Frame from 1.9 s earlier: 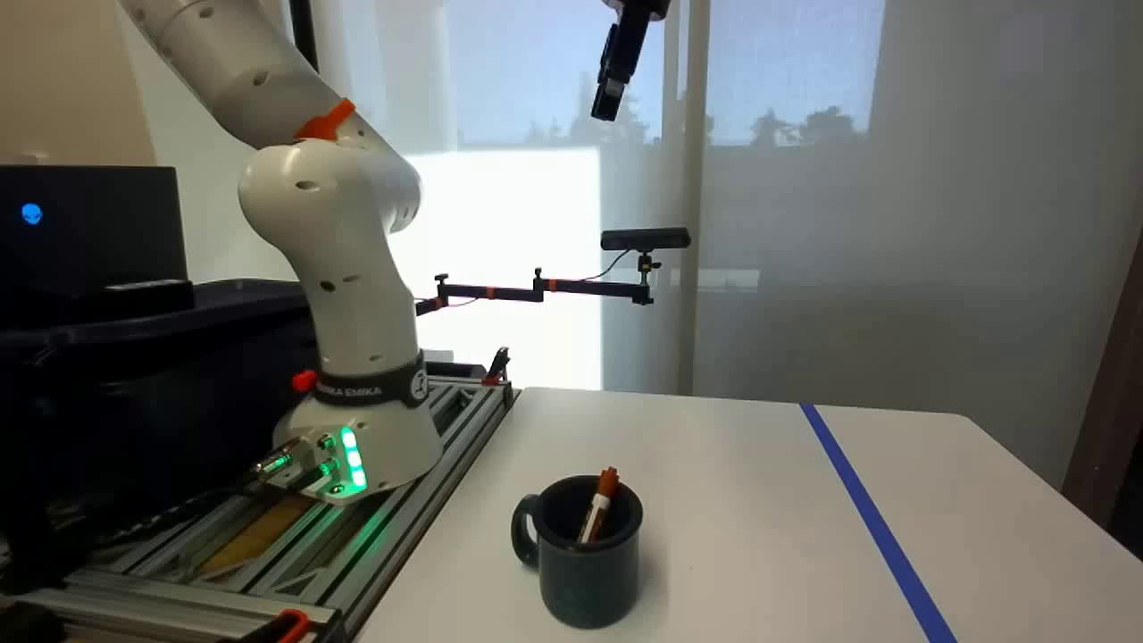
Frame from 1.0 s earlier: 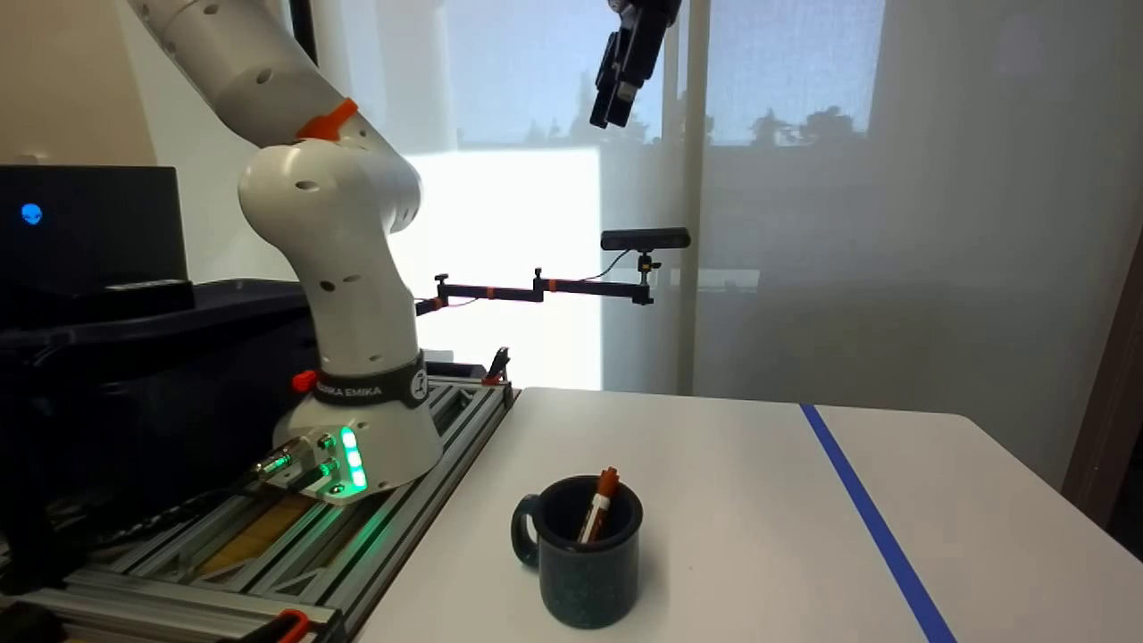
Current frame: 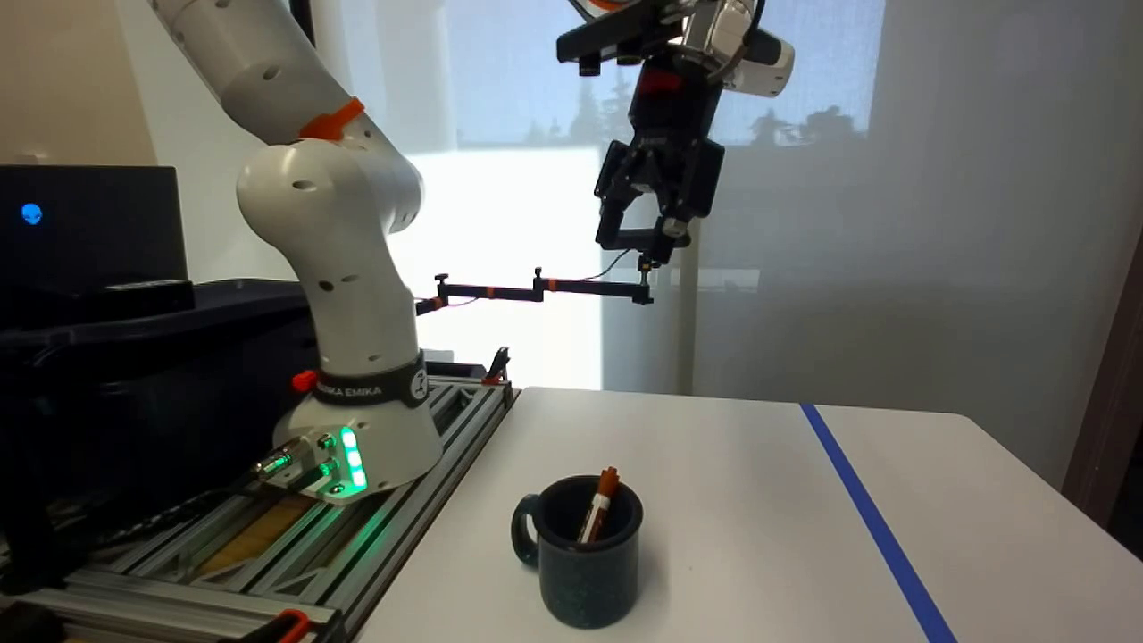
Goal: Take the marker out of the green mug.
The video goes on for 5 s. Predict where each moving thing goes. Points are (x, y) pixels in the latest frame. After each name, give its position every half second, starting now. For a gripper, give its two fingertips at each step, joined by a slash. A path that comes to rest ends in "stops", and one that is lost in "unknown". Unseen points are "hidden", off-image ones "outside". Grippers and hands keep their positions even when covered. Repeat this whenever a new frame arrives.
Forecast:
gripper: (655, 261)/(604, 246) (642, 329)/(589, 307) (633, 357)/(579, 334) (630, 373)/(577, 346) (669, 397)/(608, 370) (674, 430)/(608, 396) (665, 453)/(598, 415) (662, 470)/(599, 431) (637, 481)/(587, 439) (618, 492)/(579, 448) (625, 492)/(592, 447)

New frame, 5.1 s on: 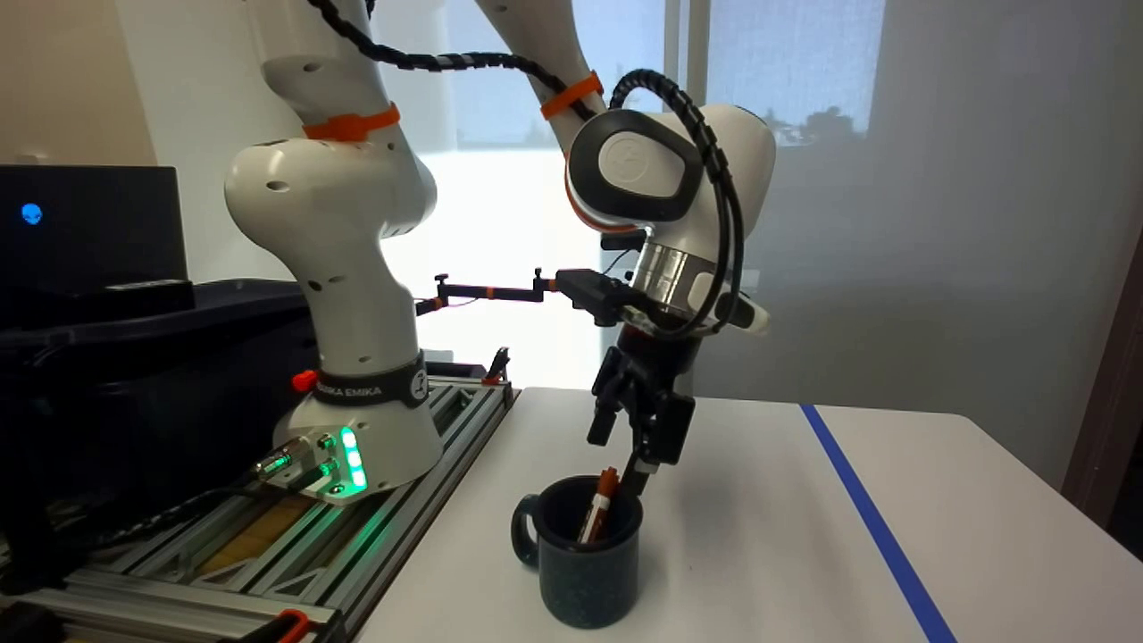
brown and white marker: (591, 529) (591, 529) (590, 529) (586, 529) (568, 513) (582, 472) (623, 420) (715, 423) (730, 498) (706, 526) (682, 553)
gripper: (629, 492)/(596, 447) (624, 499)/(605, 470) (620, 495)/(612, 482) (622, 497)/(615, 487) (597, 477)/(589, 467) (592, 431)/(583, 423) (644, 373)/(632, 369) (725, 364)/(706, 366) (737, 443)/(716, 443) (721, 489)/(701, 488) (697, 508)/(679, 505)

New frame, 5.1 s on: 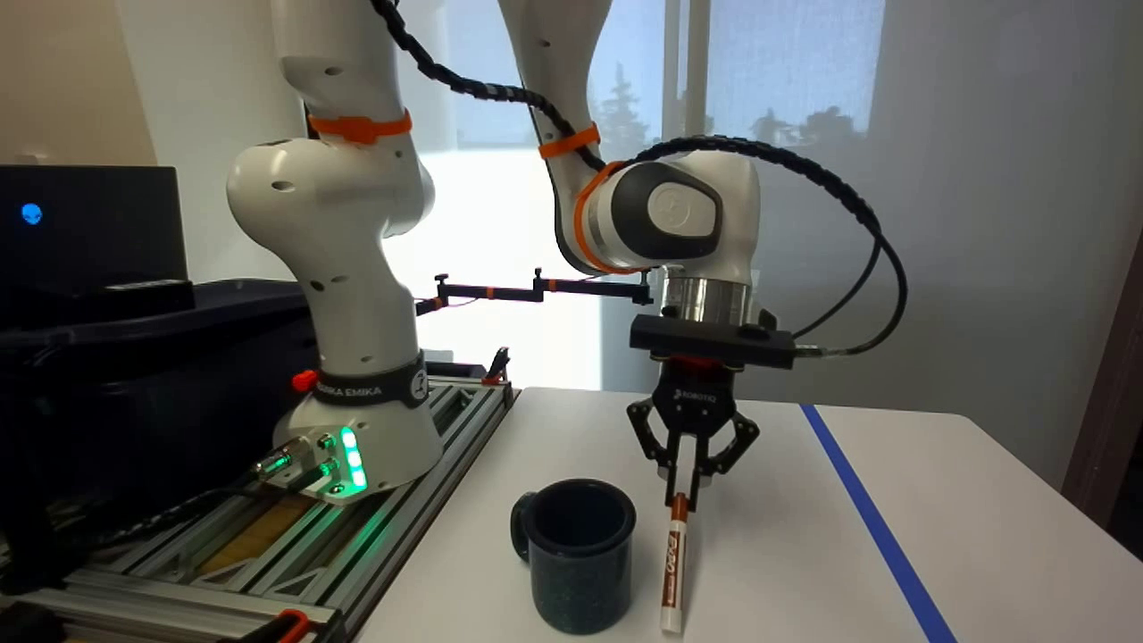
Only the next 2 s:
gripper: (691, 509)/(673, 505) (677, 496)/(661, 490) (694, 482)/(648, 467) (715, 445)/(635, 419) (688, 407)/(624, 374)

